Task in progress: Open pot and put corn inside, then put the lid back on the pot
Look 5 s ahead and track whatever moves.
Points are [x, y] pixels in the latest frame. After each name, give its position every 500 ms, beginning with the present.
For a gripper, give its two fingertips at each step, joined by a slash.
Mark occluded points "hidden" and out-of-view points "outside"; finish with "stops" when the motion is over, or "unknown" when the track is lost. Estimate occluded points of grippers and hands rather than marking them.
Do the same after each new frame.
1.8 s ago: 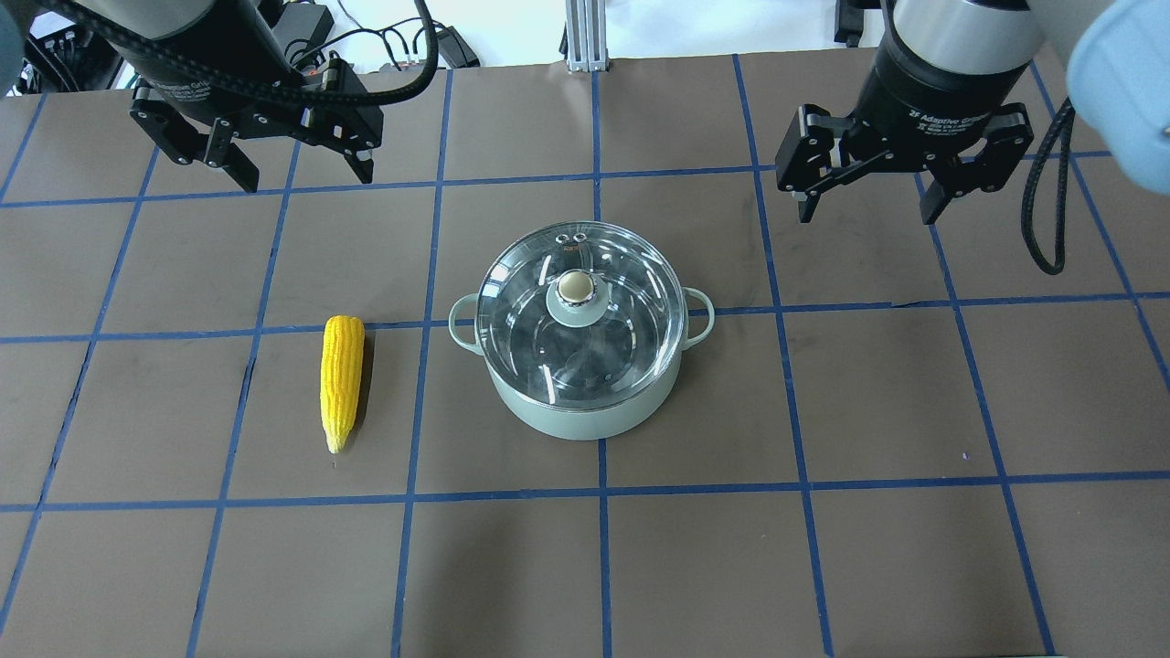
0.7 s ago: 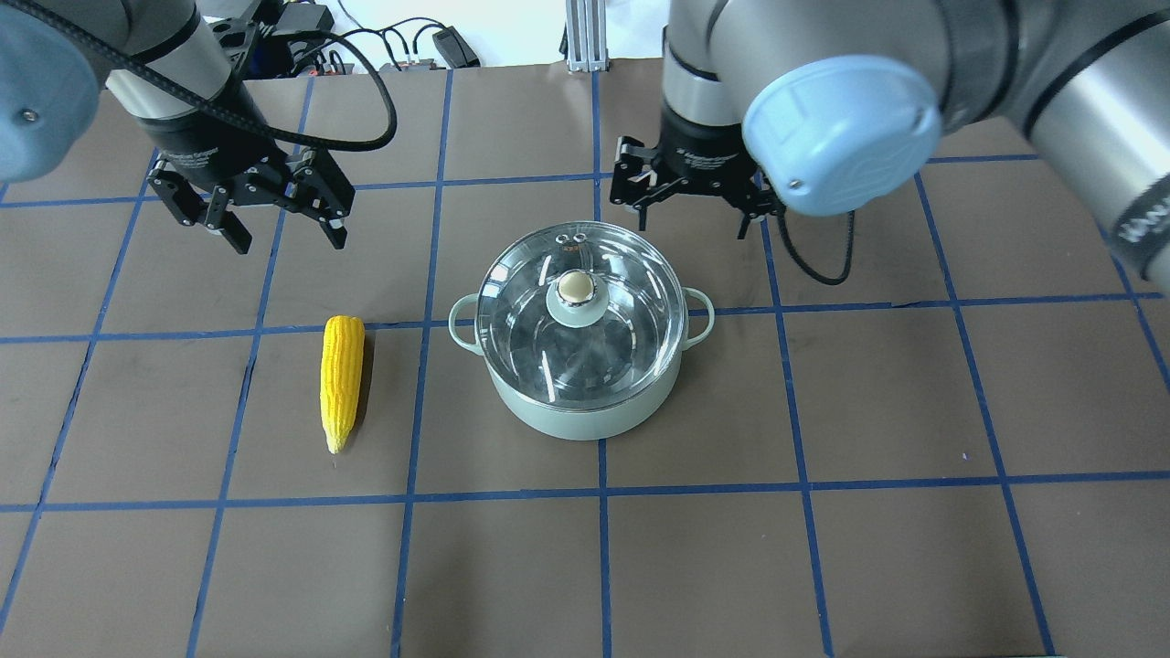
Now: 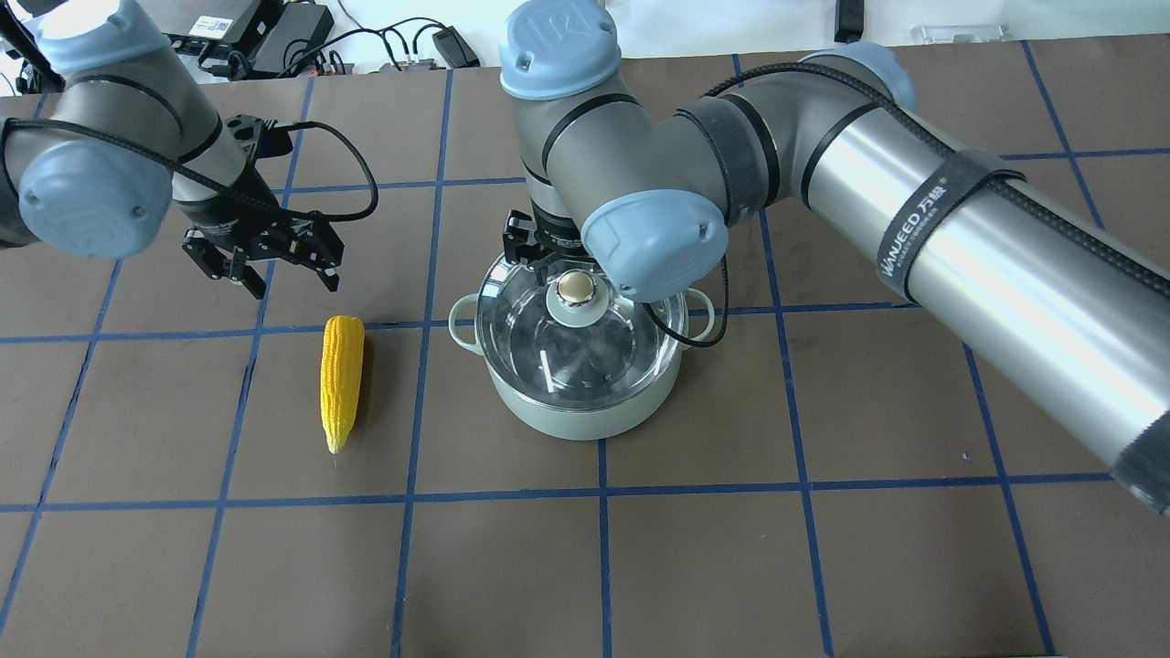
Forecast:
yellow corn cob: [340, 382] [340, 382] [340, 382] [339, 382] [337, 382] [316, 371] [319, 322] [410, 308] [501, 295] [570, 295] [567, 331]
glass lid with knob: [581, 314] [584, 314] [594, 309] [610, 298] [644, 285] [830, 260] [905, 260] stops
robot's left gripper: [266, 292]/[333, 285] [282, 325]/[348, 317] [302, 339]/[363, 330] [313, 359]/[369, 350] [327, 354]/[356, 351] [307, 342]/[330, 340] [316, 269]/[342, 265] [426, 214]/[453, 212] [514, 228]/[541, 227] [562, 254]/[588, 254] [561, 300]/[585, 301]
robot's right gripper: [551, 280]/[628, 291] [557, 291]/[621, 299] [569, 296]/[610, 301] [565, 286]/[607, 292] [616, 255]/[665, 263] [821, 225]/[881, 229] [890, 228]/[952, 225] [893, 232]/[955, 228] [892, 234]/[953, 230] stops

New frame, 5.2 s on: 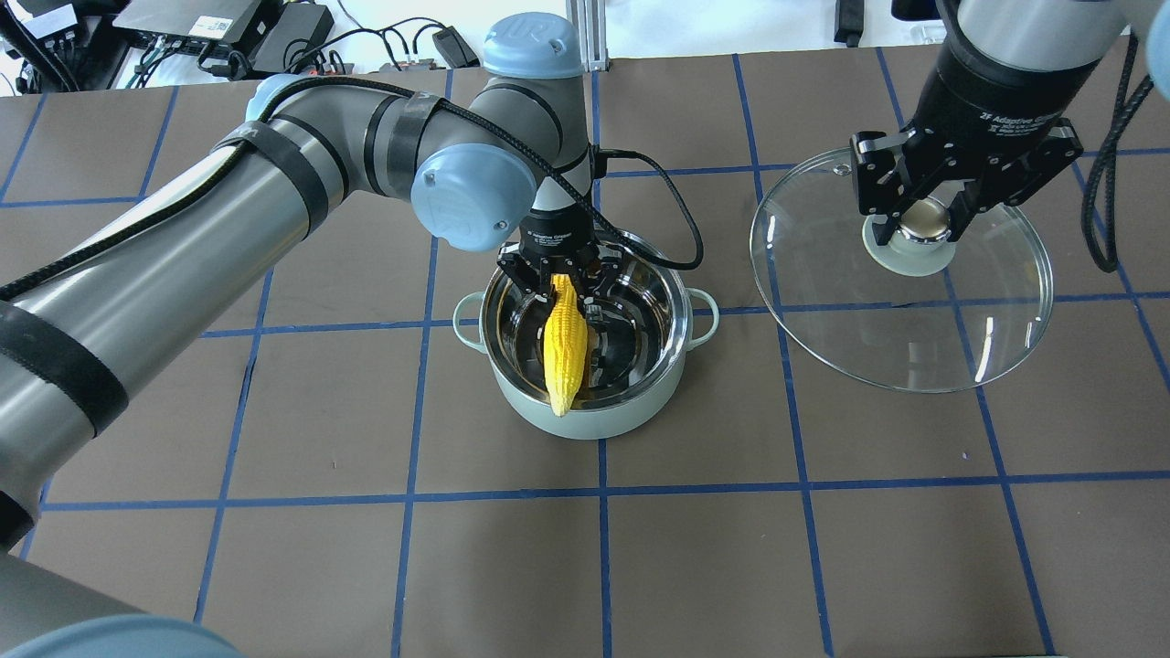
yellow corn cob: [565, 344] [565, 334] [571, 316] [574, 308] [576, 315] [578, 324] stops
glass lid with knob: [903, 269] [903, 269] [903, 269] [903, 269] [893, 269] [881, 270] [814, 273] [663, 278] [600, 293] [581, 308] [582, 313]
robot's left gripper: [556, 312]/[580, 313] [556, 301]/[580, 302] [561, 284]/[586, 285] [564, 275]/[588, 275] [550, 269]/[607, 270] [536, 251]/[611, 252] [380, 210]/[458, 202] [243, 179]/[336, 171] [221, 172]/[320, 164] [226, 172]/[324, 163] [218, 168]/[316, 162]
robot's right gripper: [884, 237]/[945, 234] [885, 237]/[946, 234] [885, 237]/[946, 233] [884, 237]/[945, 233] [883, 237]/[944, 233] [881, 237]/[942, 234] [794, 240]/[850, 238] [625, 248]/[672, 251] [583, 270]/[626, 274] [561, 284]/[602, 288] [562, 291]/[603, 295]

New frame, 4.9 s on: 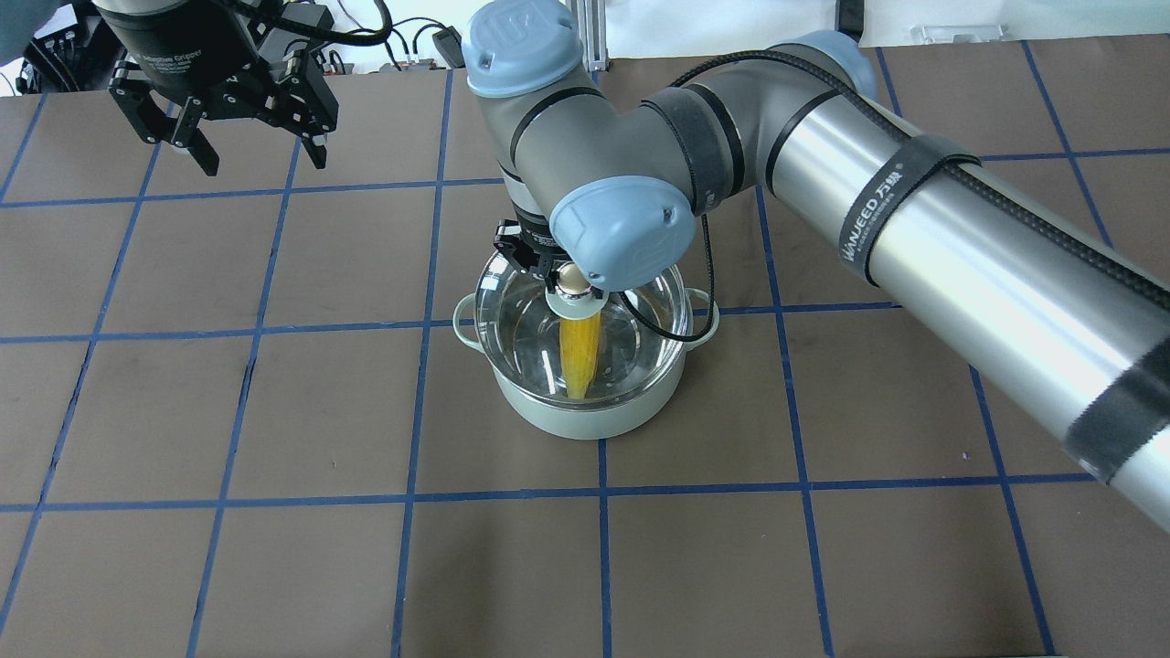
robot's right gripper: [561, 289]/[602, 293] [563, 293]/[604, 297] [563, 294]/[604, 298] [562, 294]/[605, 298] [556, 294]/[612, 300] [541, 269]/[606, 278] [552, 257]/[615, 265] [566, 260]/[633, 260] [555, 273]/[625, 274] [577, 276]/[647, 273] [582, 275]/[654, 271]

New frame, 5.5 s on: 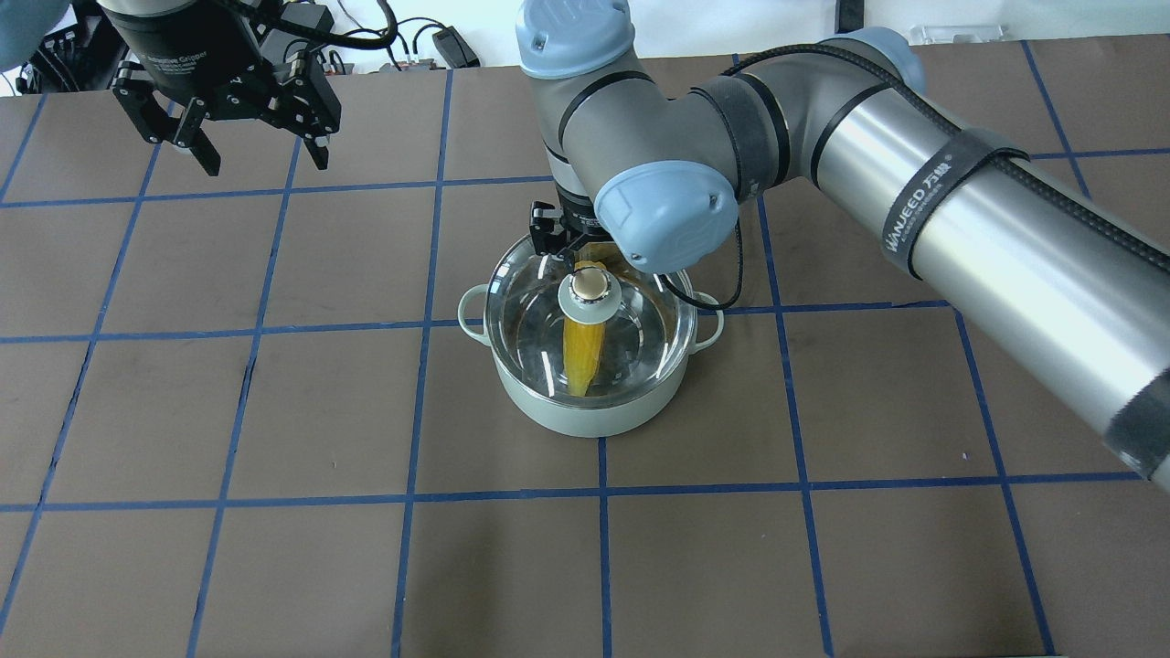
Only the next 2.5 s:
robot's right gripper: [579, 268]/[653, 267] [578, 262]/[654, 261] [575, 251]/[655, 252] [601, 224]/[688, 229] [703, 197]/[802, 200] [783, 195]/[892, 197]

